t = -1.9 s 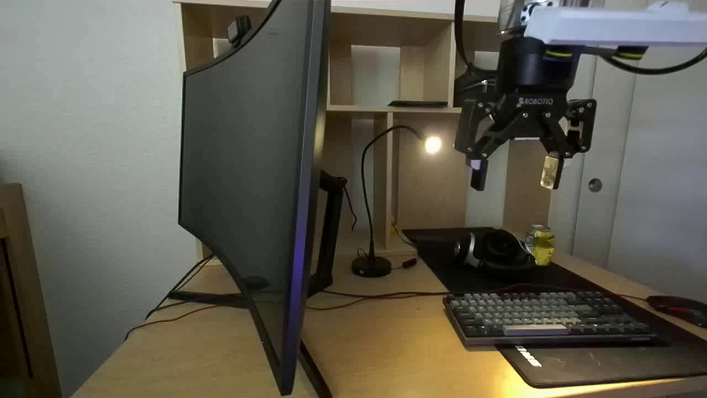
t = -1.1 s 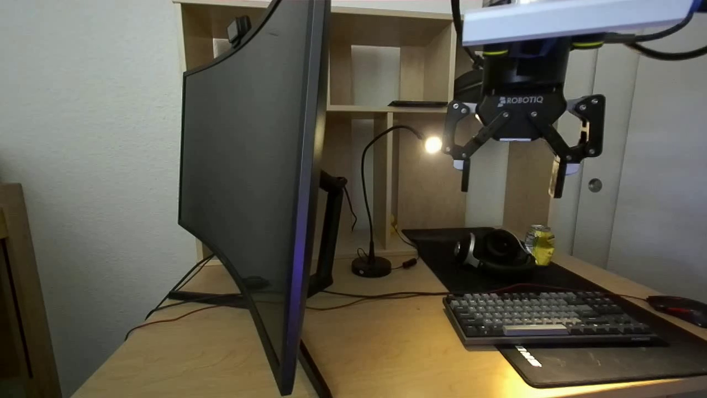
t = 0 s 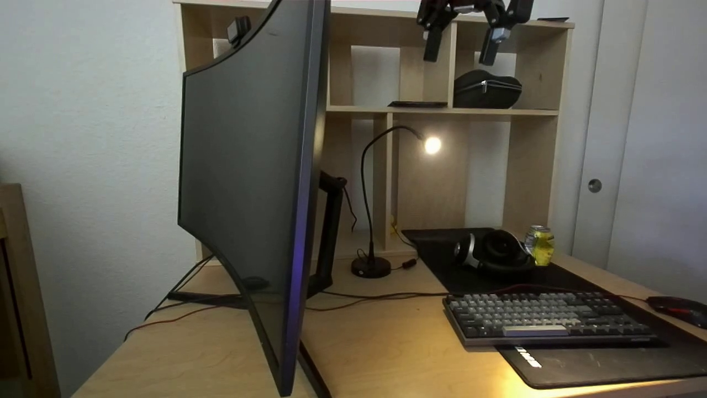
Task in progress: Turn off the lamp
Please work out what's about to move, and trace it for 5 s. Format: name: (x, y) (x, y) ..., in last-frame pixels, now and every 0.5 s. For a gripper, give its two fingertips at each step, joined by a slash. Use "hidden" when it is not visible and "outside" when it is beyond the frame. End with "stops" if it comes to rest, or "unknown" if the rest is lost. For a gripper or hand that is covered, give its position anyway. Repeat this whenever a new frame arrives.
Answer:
gripper: (484, 64)/(432, 60) (500, 86)/(451, 84) (555, 116)/(515, 115) (535, 146)/(493, 144) (506, 172)/(479, 169) (503, 193)/(474, 191) (487, 210)/(461, 209) (475, 220)/(447, 217) (452, 231)/(428, 227) (447, 238)/(423, 234) (438, 242)/(416, 237)

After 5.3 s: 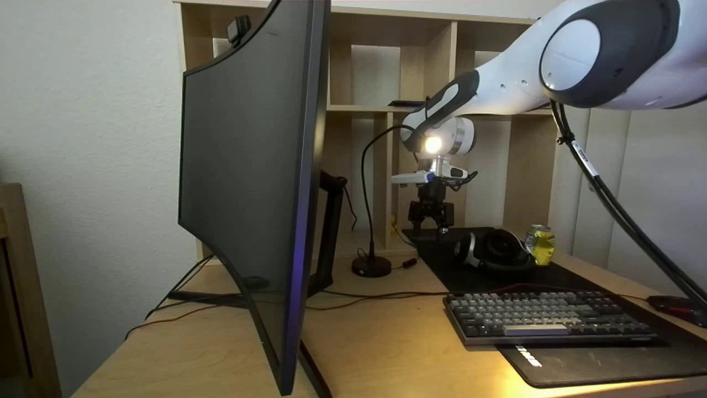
gripper: (440, 242)/(417, 238) (437, 253)/(417, 246) (434, 255)/(415, 248) (426, 264)/(408, 255) (426, 266)/(408, 256) (425, 270)/(406, 261) (423, 275)/(403, 266) (430, 274)/(411, 265) (422, 271)/(413, 267) (420, 270)/(416, 268) (426, 270)/(419, 267)

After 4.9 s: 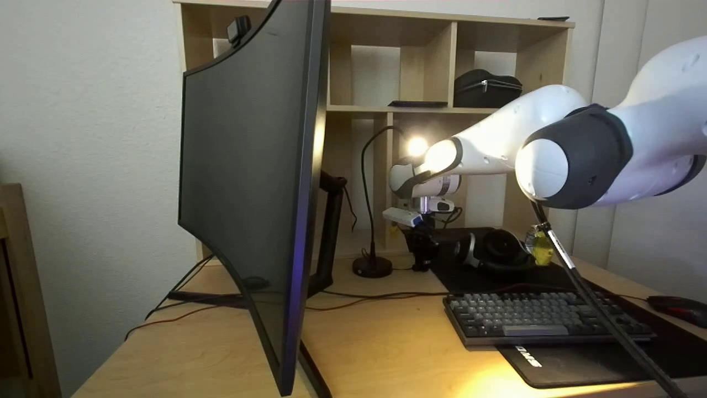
gripper: (425, 270)/(419, 267) (432, 270)/(418, 263) (430, 269)/(411, 260) (424, 271)/(404, 262) (424, 274)/(410, 267) (429, 272)/(411, 264) (428, 273)/(414, 267) (427, 272)/(415, 266) (428, 271)/(414, 264) (423, 271)/(418, 268) (425, 270)/(419, 267)

